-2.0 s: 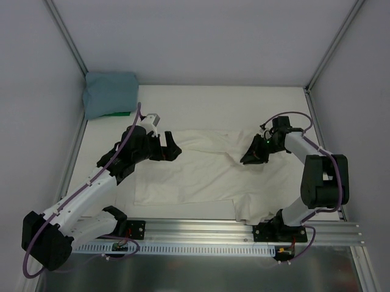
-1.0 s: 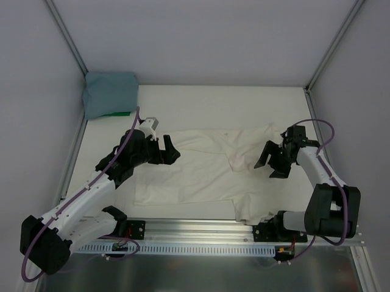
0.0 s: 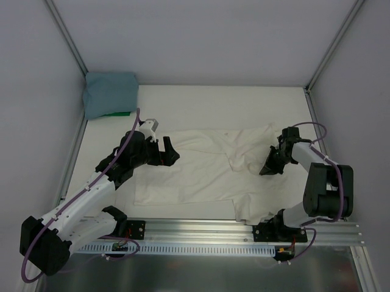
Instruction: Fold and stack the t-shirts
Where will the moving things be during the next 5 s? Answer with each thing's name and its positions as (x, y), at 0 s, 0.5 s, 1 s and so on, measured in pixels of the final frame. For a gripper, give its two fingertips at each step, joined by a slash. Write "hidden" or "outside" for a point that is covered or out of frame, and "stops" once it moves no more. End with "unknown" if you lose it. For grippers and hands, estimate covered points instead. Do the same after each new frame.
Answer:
robot's left gripper: (160, 153)/(179, 155) (159, 154)/(177, 156) (158, 155)/(177, 158) (159, 155)/(177, 157) (160, 156)/(178, 158) (159, 157)/(177, 159) (159, 157)/(177, 159) (158, 156)/(176, 159) (158, 157)/(177, 159) (158, 157)/(177, 159) (154, 159)/(174, 160)
robot's right gripper: (261, 173)/(261, 173) (271, 160)/(271, 160) (277, 152)/(277, 152) (268, 158)/(288, 168) (234, 164)/(250, 167) (235, 161)/(245, 162) (240, 163)/(240, 163) (241, 161)/(241, 161) (241, 165)/(241, 165) (237, 168)/(237, 168) (223, 169)/(242, 170)

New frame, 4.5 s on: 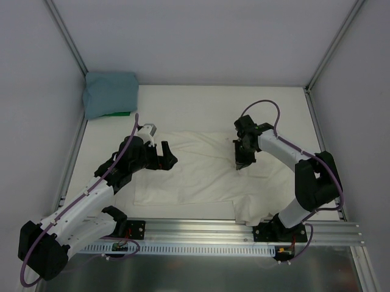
robot's left gripper: (158, 157)/(177, 159) (156, 158)/(175, 159) (144, 163)/(163, 160) (139, 157)/(153, 154) (146, 148)/(162, 155) (143, 150)/(153, 157) (147, 158)/(152, 161) (149, 161)/(150, 162) (145, 141)/(145, 141) (137, 138)/(137, 138) (123, 149)/(142, 160)
robot's right gripper: (238, 168)/(238, 168) (222, 168)/(241, 168) (225, 165)/(245, 166) (225, 166)/(245, 167) (224, 167)/(244, 168) (226, 166)/(245, 167) (227, 167)/(247, 169) stops

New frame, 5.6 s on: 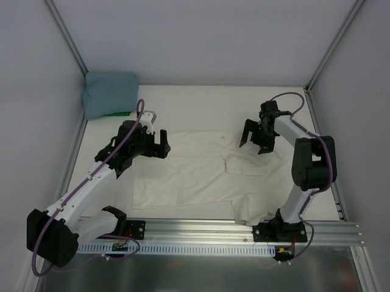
white t-shirt: (216, 172) (216, 171) (217, 170) (217, 156) (214, 137) stops
robot's left gripper: (150, 143)/(169, 147) (163, 154)/(181, 155) (167, 152)/(185, 152) (169, 136)/(186, 135) (169, 121)/(186, 119) (165, 117)/(183, 118) (161, 169)/(176, 174) (158, 171)/(174, 175) (159, 170)/(174, 174) (158, 169)/(174, 173) (145, 172)/(165, 172)
robot's right gripper: (241, 146)/(258, 153) (241, 144)/(257, 152) (243, 141)/(258, 150) (245, 128)/(258, 140) (250, 106)/(261, 118) (257, 118)/(270, 130) (253, 174)/(267, 185) (250, 184)/(263, 195) (248, 179)/(257, 189) (254, 183)/(254, 183) (262, 172)/(262, 172)

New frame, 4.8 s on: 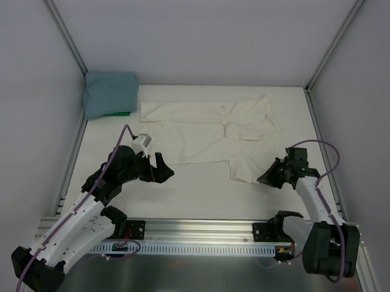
white t-shirt: (213, 135) (213, 135) (213, 135) (213, 135) (212, 135) (211, 131) (208, 124) stops
robot's left gripper: (156, 169)/(173, 172) (136, 173)/(156, 169) (135, 168)/(154, 163) (137, 163)/(153, 159) (144, 162)/(145, 162) (141, 145)/(142, 145) (143, 119)/(144, 119) (133, 116)/(149, 113) (134, 121)/(154, 116) (150, 131)/(171, 130) (150, 131)/(170, 130)
robot's right gripper: (259, 179)/(259, 179) (262, 174)/(262, 174) (261, 174)/(261, 174) (262, 175)/(262, 175) (262, 176)/(262, 176) (266, 157)/(266, 157) (264, 118)/(264, 118) (253, 102)/(260, 117) (248, 107)/(257, 121) (240, 125)/(246, 133) (240, 127)/(246, 135)

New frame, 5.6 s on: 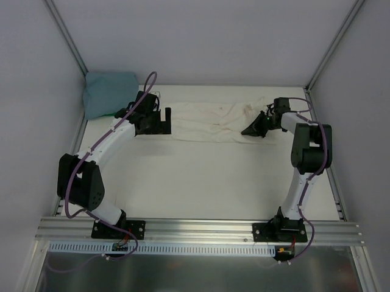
white t-shirt: (208, 122) (207, 122) (207, 122) (208, 123) (208, 123) (208, 123) (208, 123) (208, 123) (210, 121) (215, 116) (217, 115)
robot's left gripper: (150, 132)/(170, 132) (150, 134)/(170, 135) (150, 136)/(170, 137) (148, 136)/(169, 137) (155, 138)/(174, 140) (154, 142)/(174, 144) (155, 143)/(174, 146) (155, 144)/(174, 146) (156, 145)/(175, 147) (156, 143)/(175, 145) (154, 131)/(173, 139)
robot's right gripper: (243, 133)/(243, 133) (241, 111)/(241, 111) (224, 97)/(228, 110) (229, 93)/(237, 104) (238, 127)/(252, 136) (245, 138)/(259, 148) (249, 133)/(262, 145) (249, 118)/(262, 130) (248, 126)/(261, 138) (255, 108)/(266, 121) (281, 100)/(290, 115)

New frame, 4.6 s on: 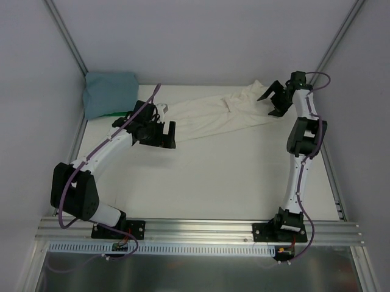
white t-shirt: (216, 115) (217, 115) (218, 115) (217, 121) (221, 135) (228, 157) (230, 163) (230, 164) (230, 164) (229, 162) (223, 156)
robot's left gripper: (156, 143)/(175, 146) (152, 122)/(170, 132) (157, 120)/(170, 134) (161, 130)/(175, 141) (183, 161)/(197, 174) (205, 198)/(221, 212) (214, 194)/(232, 206) (204, 171)/(222, 185) (208, 179)/(225, 193) (212, 177)/(229, 191) (210, 177)/(227, 191)
robot's right gripper: (259, 101)/(270, 114) (283, 93)/(292, 109) (258, 139)/(269, 151) (256, 146)/(268, 156) (256, 148)/(268, 157) (256, 151)/(268, 160) (255, 149)/(267, 161) (249, 112)/(259, 126) (244, 114)/(255, 127) (242, 115)/(253, 128) (225, 98)/(233, 112)

